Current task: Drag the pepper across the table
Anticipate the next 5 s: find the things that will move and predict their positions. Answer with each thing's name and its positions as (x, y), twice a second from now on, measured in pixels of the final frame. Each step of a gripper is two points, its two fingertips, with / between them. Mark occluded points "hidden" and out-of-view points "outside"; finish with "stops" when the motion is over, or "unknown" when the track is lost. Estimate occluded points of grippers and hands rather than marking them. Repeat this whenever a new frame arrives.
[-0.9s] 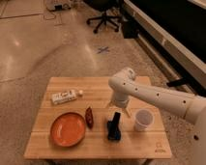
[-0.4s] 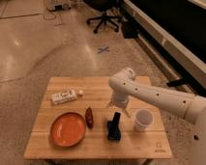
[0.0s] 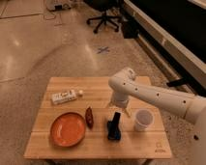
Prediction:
dried dark red pepper: (89, 118) (89, 118) (89, 118) (89, 118) (89, 118) (89, 118) (89, 118) (89, 118) (90, 116) (91, 112) (92, 105)
robot's right gripper: (126, 116)/(106, 108) (126, 116)/(106, 108) (126, 116)/(106, 108) (126, 116)/(106, 108) (119, 109)/(99, 104) (105, 107)/(86, 104) (99, 109)/(80, 108) (96, 112)/(80, 111) (90, 112)/(85, 111) (89, 107)/(88, 107) (89, 99)/(87, 99)

